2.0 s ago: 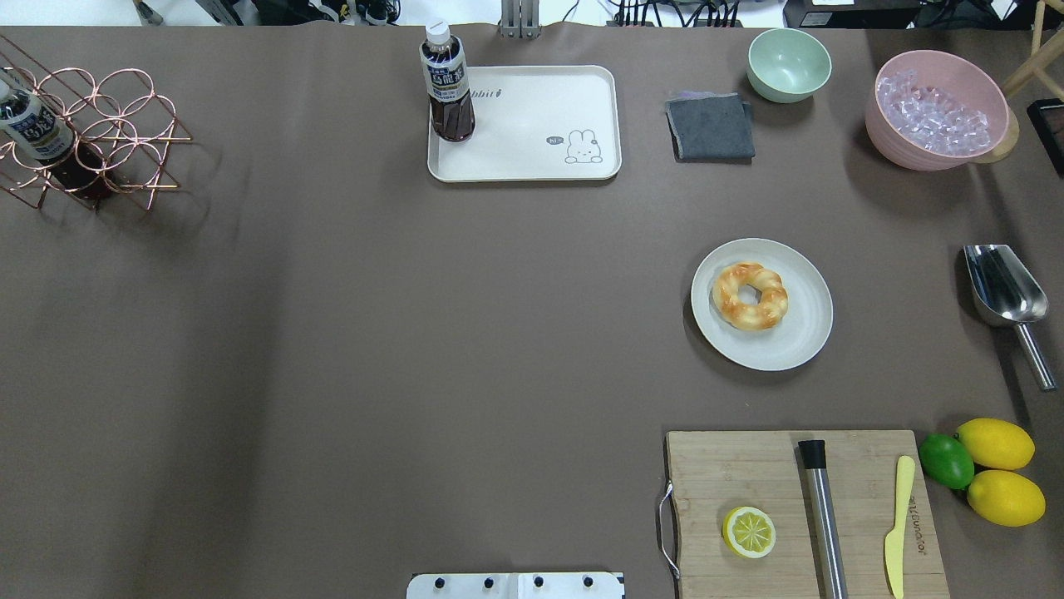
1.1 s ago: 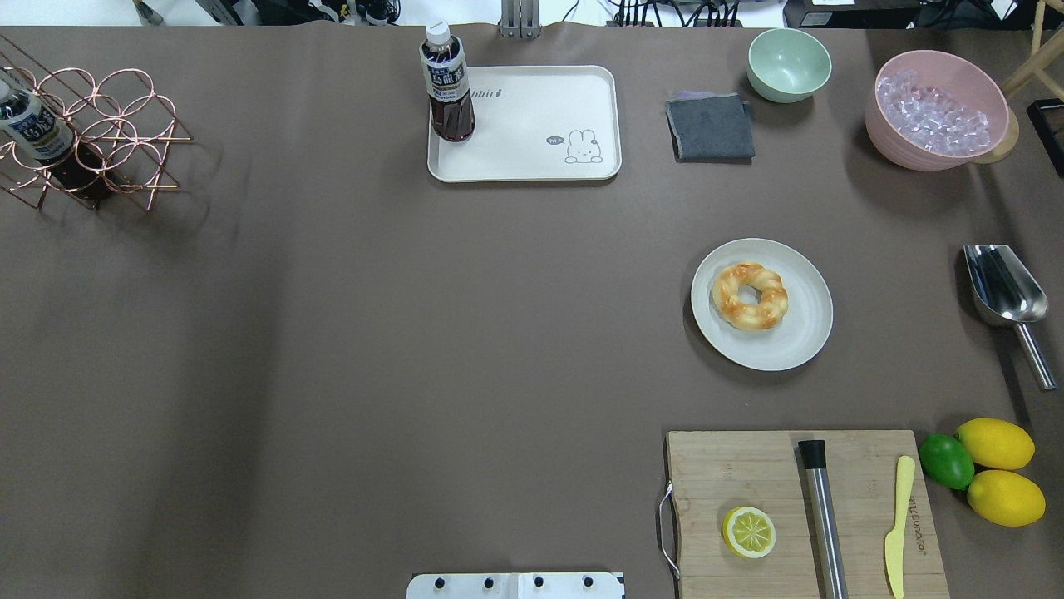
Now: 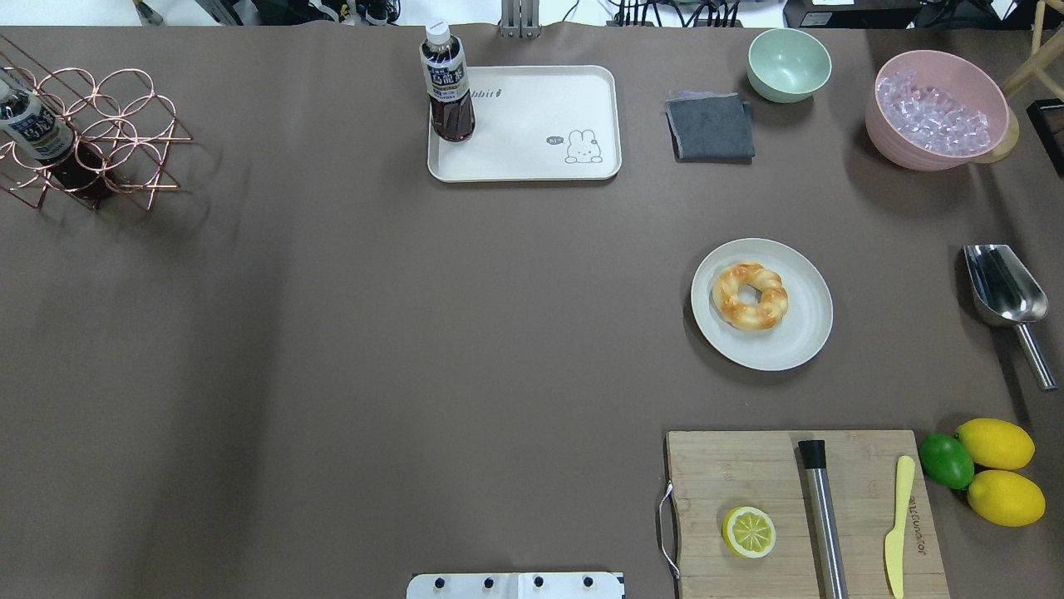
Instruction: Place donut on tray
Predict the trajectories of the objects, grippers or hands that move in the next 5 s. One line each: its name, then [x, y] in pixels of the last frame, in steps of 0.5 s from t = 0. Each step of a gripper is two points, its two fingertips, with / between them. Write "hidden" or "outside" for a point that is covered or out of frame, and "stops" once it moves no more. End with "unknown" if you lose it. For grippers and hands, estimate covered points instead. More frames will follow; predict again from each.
white round plate: [761, 304] [761, 304] [761, 304] [761, 304] [761, 304] [761, 304] [756, 303] [746, 291] [728, 264] [672, 204] [591, 133]
golden donut: [750, 296] [750, 296] [750, 296] [750, 296] [750, 296] [750, 296] [744, 295] [734, 283] [718, 257] [665, 198] [589, 129]
robot's right gripper: outside outside outside [942, 253]/[1002, 257] [831, 279]/[883, 287] [807, 303]/[848, 311] [812, 309]/[830, 314] [808, 306]/[810, 306] [789, 264]/[791, 265] [712, 193]/[713, 194] [635, 137]/[636, 137]

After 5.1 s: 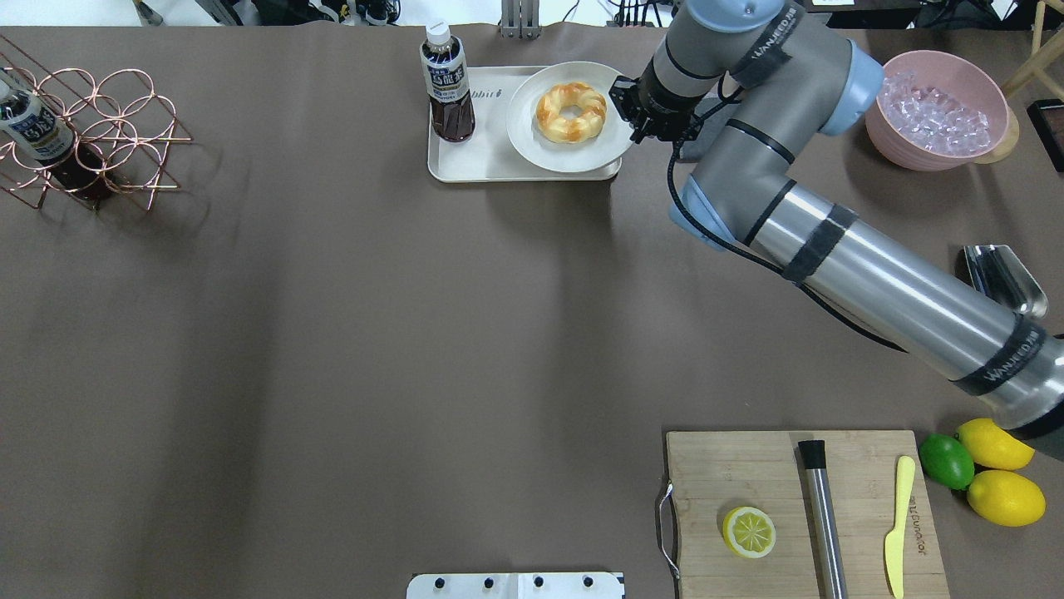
white round plate: [572, 116] [542, 104] [538, 110] stops
golden donut: [570, 113] [542, 99] [538, 108] [539, 118] stops
robot's right gripper: [625, 130]/[626, 131] [597, 129]/[598, 129] [573, 123]/[601, 141] [602, 111]/[657, 137] [747, 122]/[811, 136] [973, 174]/[1043, 168] outside outside outside outside outside

